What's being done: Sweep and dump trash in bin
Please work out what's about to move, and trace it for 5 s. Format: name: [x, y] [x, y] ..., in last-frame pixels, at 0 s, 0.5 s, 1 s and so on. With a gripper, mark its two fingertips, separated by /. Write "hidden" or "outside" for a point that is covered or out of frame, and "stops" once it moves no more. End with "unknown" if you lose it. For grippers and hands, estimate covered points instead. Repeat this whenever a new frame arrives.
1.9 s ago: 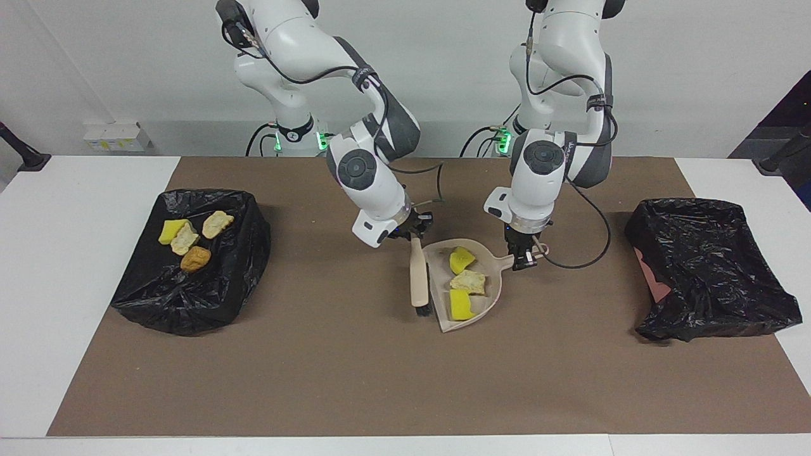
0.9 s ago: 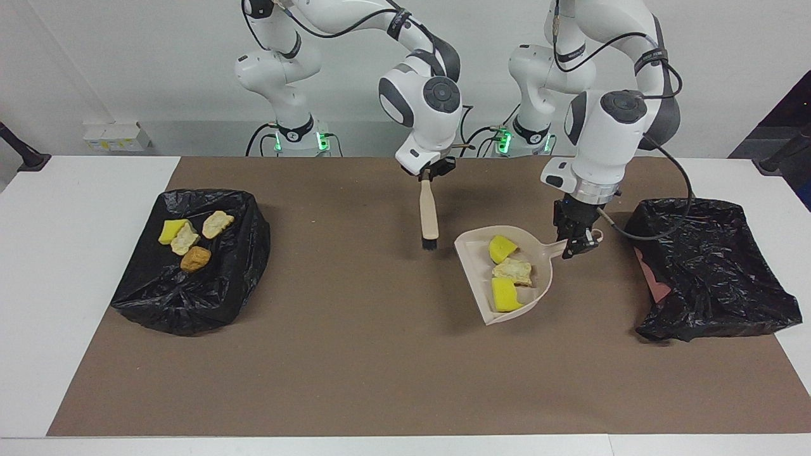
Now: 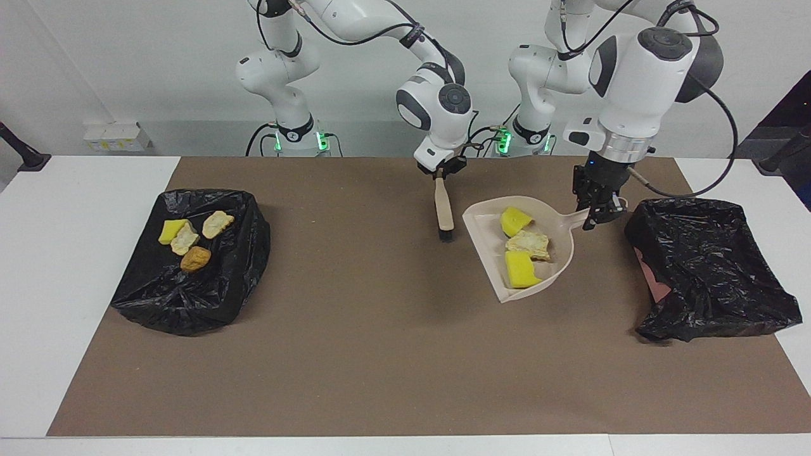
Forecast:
beige dustpan: [521, 244] [695, 238] [740, 241] [767, 244] [773, 249] [772, 257] [781, 252] [783, 237] [768, 234] [767, 231] [764, 227]
yellow and green sponge piece: [516, 220] [673, 217] [724, 219] [755, 223] [747, 230] [734, 235] [733, 242] [726, 240] [705, 248] [696, 254] [696, 255]
pale crumpled scrap: [528, 244] [706, 235] [758, 237] [785, 240] [763, 248] [741, 255] [715, 254] [703, 253] stops
yellow sponge piece: [521, 269] [710, 261] [762, 263] [789, 267] [783, 274] [777, 281] [760, 285] [755, 289] stops
robot's left gripper: [651, 217]/[662, 228] [748, 201]/[762, 209] [792, 194]/[807, 202] outside outside outside outside outside outside outside outside
robot's right gripper: [433, 177]/[442, 177] [424, 170]/[452, 170] [390, 160]/[426, 160] [321, 169]/[362, 166] [249, 178]/[295, 174] [202, 180]/[250, 181] [179, 177]/[227, 180] [175, 175]/[221, 178] [175, 174]/[222, 177] [179, 178]/[225, 181] [180, 179]/[226, 182]

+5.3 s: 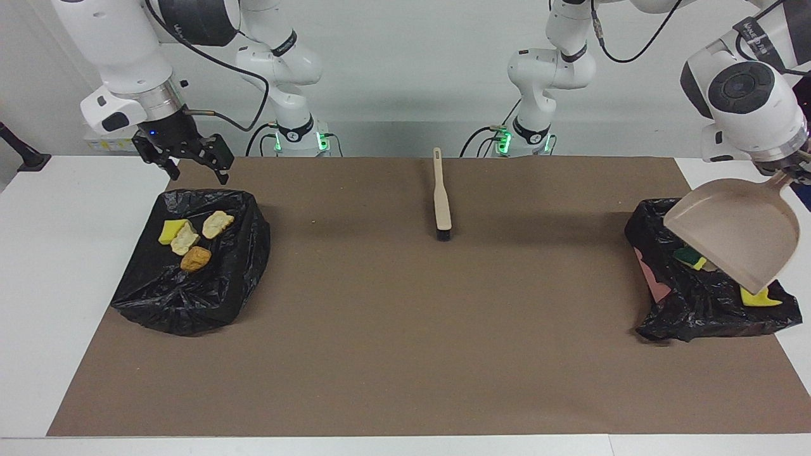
beige dustpan: [738, 229] [665, 255] [594, 278] [495, 316] [462, 323] stops
robot's left gripper: [779, 170]/[795, 178] [658, 202]/[673, 206] [568, 230]/[583, 232] [477, 262]/[491, 263] [456, 270]/[469, 271] [450, 274]/[467, 276] [459, 269]/[497, 271] [529, 231]/[572, 235] [622, 201]/[669, 203] [653, 176]/[700, 178] [659, 169]/[705, 171]

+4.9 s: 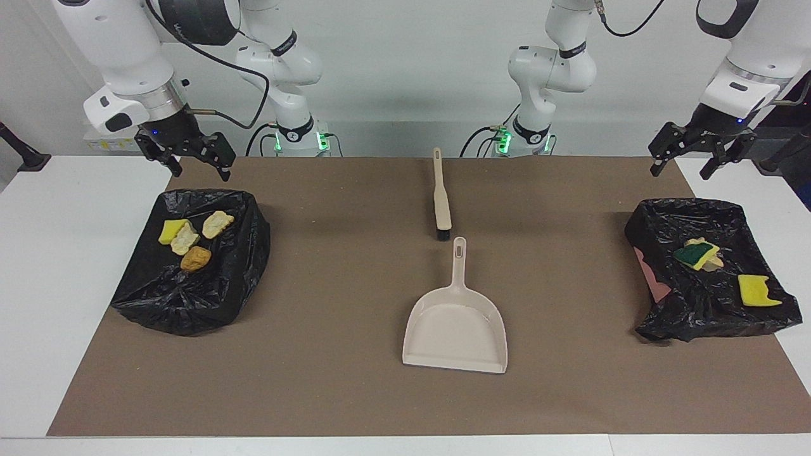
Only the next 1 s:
robot's left gripper: [658, 173]/[704, 175] [654, 160]/[700, 162] [630, 152]/[676, 157]

